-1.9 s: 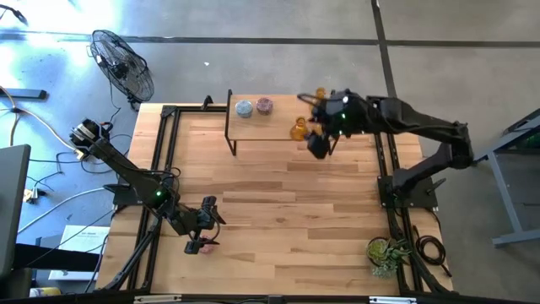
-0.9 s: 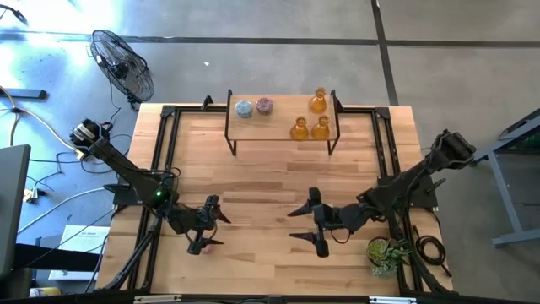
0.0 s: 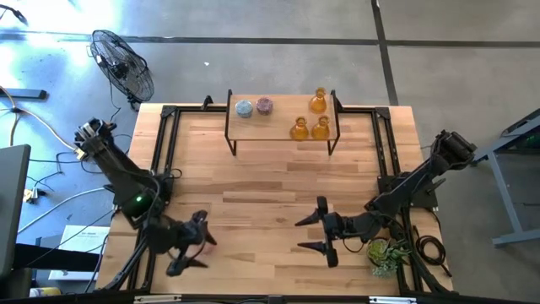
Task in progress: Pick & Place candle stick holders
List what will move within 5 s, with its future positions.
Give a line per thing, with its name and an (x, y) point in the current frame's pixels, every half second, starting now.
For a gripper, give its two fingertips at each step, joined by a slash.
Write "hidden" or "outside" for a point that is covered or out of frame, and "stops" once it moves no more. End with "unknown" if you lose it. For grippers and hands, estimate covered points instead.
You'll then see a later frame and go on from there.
robot's left gripper: (217, 245)/(209, 267) (216, 253)/(209, 275) (217, 258)/(208, 280) (218, 254)/(210, 276) (218, 253)/(209, 277) (215, 253)/(207, 277) (215, 257)/(207, 280) (215, 260)/(206, 283) (217, 254)/(211, 278) (213, 252)/(207, 275) (215, 242)/(214, 264)

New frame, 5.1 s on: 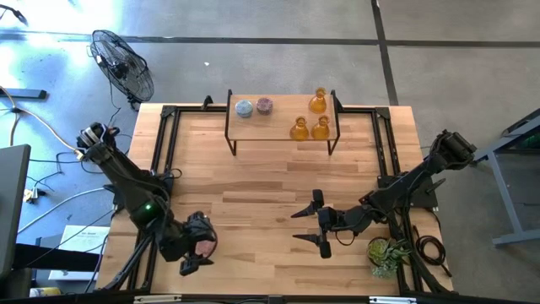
robot's left gripper: (215, 241)/(214, 263) (215, 241)/(214, 262) (214, 239)/(216, 261) (214, 240)/(217, 261) (198, 247)/(200, 268) (199, 233)/(196, 258) (206, 228)/(196, 251) (208, 235)/(198, 256) (211, 232)/(202, 254) stops

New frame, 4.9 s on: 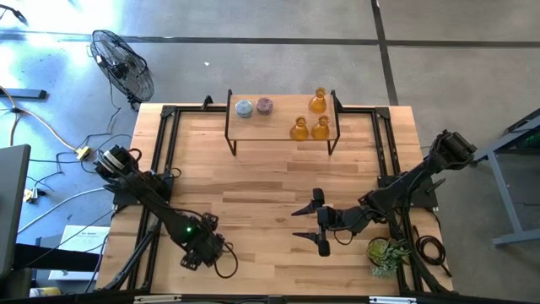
pink round candle holder: hidden hidden hidden hidden hidden hidden hidden hidden (252, 217) (248, 161) (246, 123)
robot's left gripper: (211, 234)/(202, 255) (212, 234)/(203, 255) (213, 234)/(204, 254) (213, 234)/(205, 255) (212, 233)/(206, 254) (211, 235)/(207, 251) (221, 232)/(218, 249) (260, 239)/(256, 258) (261, 198)/(262, 221) (247, 118)/(255, 138) (249, 121)/(255, 137)
robot's right gripper: (292, 233)/(291, 216) (292, 233)/(291, 215) (292, 232)/(291, 215) (291, 230)/(291, 213) (291, 231)/(291, 213) (291, 231)/(291, 213) (291, 229)/(291, 211) (297, 245)/(293, 226) (310, 262)/(305, 241) stops

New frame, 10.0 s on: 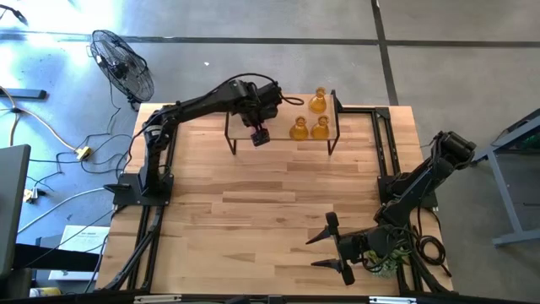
robot's left gripper: (255, 119)/(261, 135) (262, 114)/(268, 131) (270, 120)/(272, 140) (249, 161)/(249, 184) (234, 187)/(233, 213) (215, 202)/(216, 215) (209, 218)/(209, 222) stops
robot's right gripper: (311, 264)/(306, 245) (311, 264)/(306, 245) (310, 262)/(306, 243) (310, 262)/(306, 243) (311, 262)/(306, 243) (310, 260)/(306, 240) (308, 254)/(306, 235) (306, 243)/(307, 224) (307, 241)/(307, 229) (307, 243)/(307, 238) (307, 240)/(307, 240)

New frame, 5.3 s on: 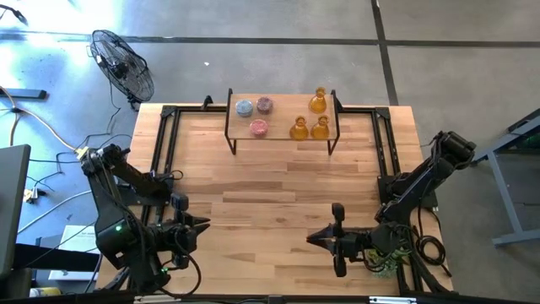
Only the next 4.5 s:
robot's left gripper: (210, 219)/(210, 223) (200, 191)/(201, 195) (198, 186)/(198, 189) (189, 213)/(187, 216) (198, 210)/(197, 213) stops
robot's right gripper: (307, 241)/(307, 239) (325, 232)/(325, 231) (339, 228)/(339, 226) (336, 237)/(336, 235) (333, 217)/(333, 216) (326, 204)/(326, 203) (320, 185)/(320, 184) (330, 183)/(330, 182) (338, 181)/(338, 180) (342, 181)/(342, 180)

